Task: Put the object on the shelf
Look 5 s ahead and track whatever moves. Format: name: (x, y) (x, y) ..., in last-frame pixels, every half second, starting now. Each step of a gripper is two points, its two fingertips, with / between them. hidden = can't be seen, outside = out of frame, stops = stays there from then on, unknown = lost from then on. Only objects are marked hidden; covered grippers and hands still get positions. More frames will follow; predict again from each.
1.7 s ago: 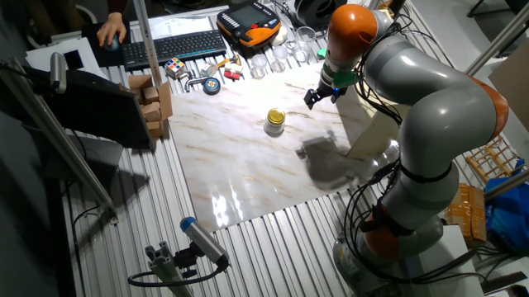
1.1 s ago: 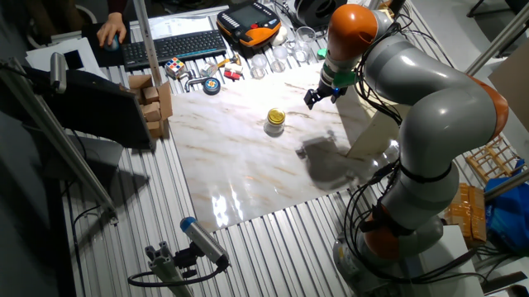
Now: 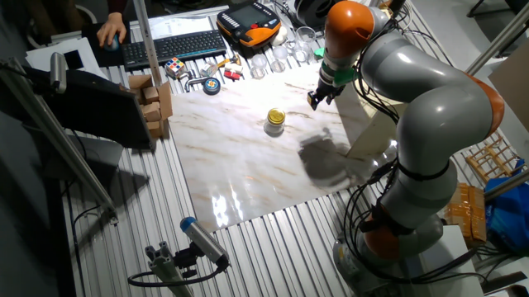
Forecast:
gripper: (312, 108)/(327, 103) (315, 108)/(322, 105) (318, 106)/(318, 106) (314, 108)/(314, 108) (307, 110)/(307, 110) (302, 113)/(302, 113) (297, 114)/(297, 114) (297, 114)/(297, 114) (297, 114)/(297, 114) (295, 113)/(295, 113) (287, 113)/(287, 113)

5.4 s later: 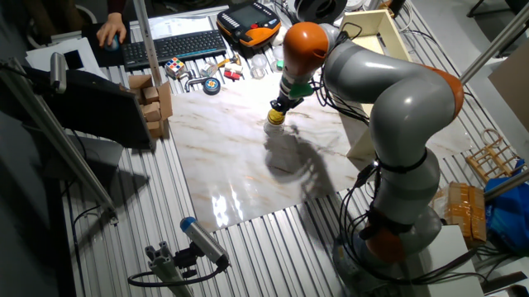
gripper: (283, 113)/(283, 113) (278, 116)/(281, 116) (273, 116)/(285, 114) (270, 115)/(290, 111) (268, 115)/(288, 110) (268, 117)/(287, 110) stops

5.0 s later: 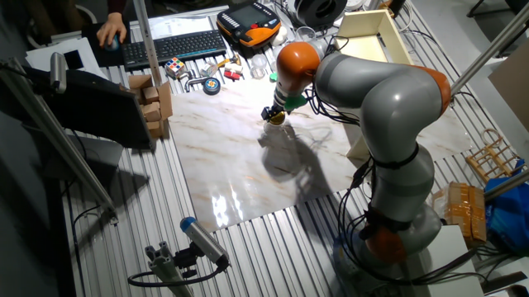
glass jar with gold lid: (275, 121) (275, 121) (275, 121) (275, 121) (275, 121) (276, 121) (277, 120) (281, 116) (288, 110) (294, 107) (298, 106)
gripper: (267, 120)/(286, 113) (267, 120)/(286, 114) (267, 120)/(286, 114) (267, 120)/(286, 114) (267, 121)/(286, 114) (269, 121)/(283, 116) (269, 120)/(284, 115) (271, 117)/(286, 112) (280, 109)/(295, 104) (289, 105)/(305, 100) (290, 104)/(306, 100)

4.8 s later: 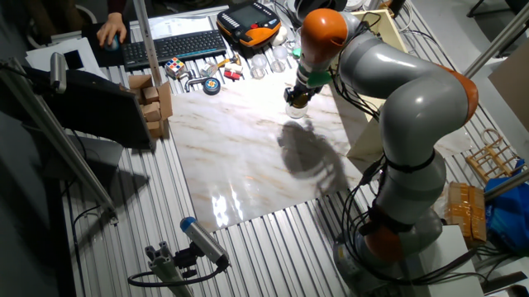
glass jar with gold lid: (298, 106) (298, 106) (298, 106) (309, 99) (320, 91) (330, 86) (336, 85) (341, 84) (341, 84) (341, 83) (345, 81)
gripper: (290, 104)/(306, 100) (290, 103)/(306, 100) (290, 103)/(306, 100) (297, 98)/(313, 94) (311, 89)/(328, 85) (321, 83)/(338, 79) (327, 83)/(344, 78) (333, 82)/(350, 78) stops

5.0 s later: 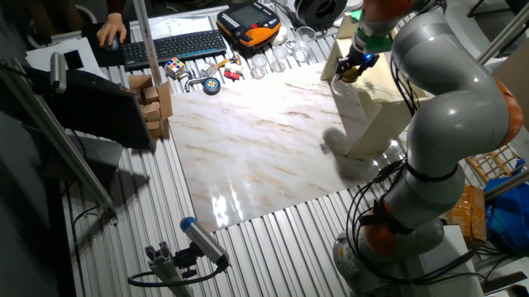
glass jar with gold lid: (345, 81) (351, 77) (355, 74) (357, 72) (360, 72) (364, 74) stops
gripper: (335, 80)/(353, 77) (343, 75)/(361, 71) (349, 72)/(366, 68) (351, 69)/(368, 65) (353, 69)/(370, 64) (358, 70)/(374, 65) (361, 71)/(377, 66) stops

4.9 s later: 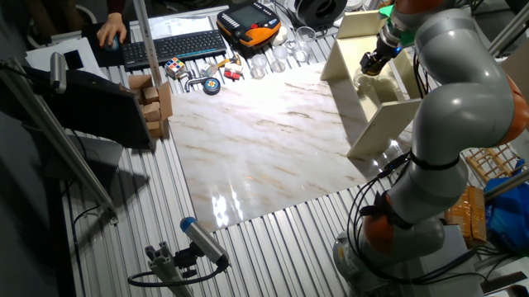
gripper: (362, 72)/(378, 67) (361, 72)/(377, 66) (359, 73)/(378, 66) (359, 72)/(380, 65) (359, 71)/(379, 64) (359, 71)/(380, 63) (359, 71)/(380, 63) (359, 70)/(380, 63) (355, 69)/(374, 63) (353, 69)/(364, 66) (354, 69)/(356, 68)

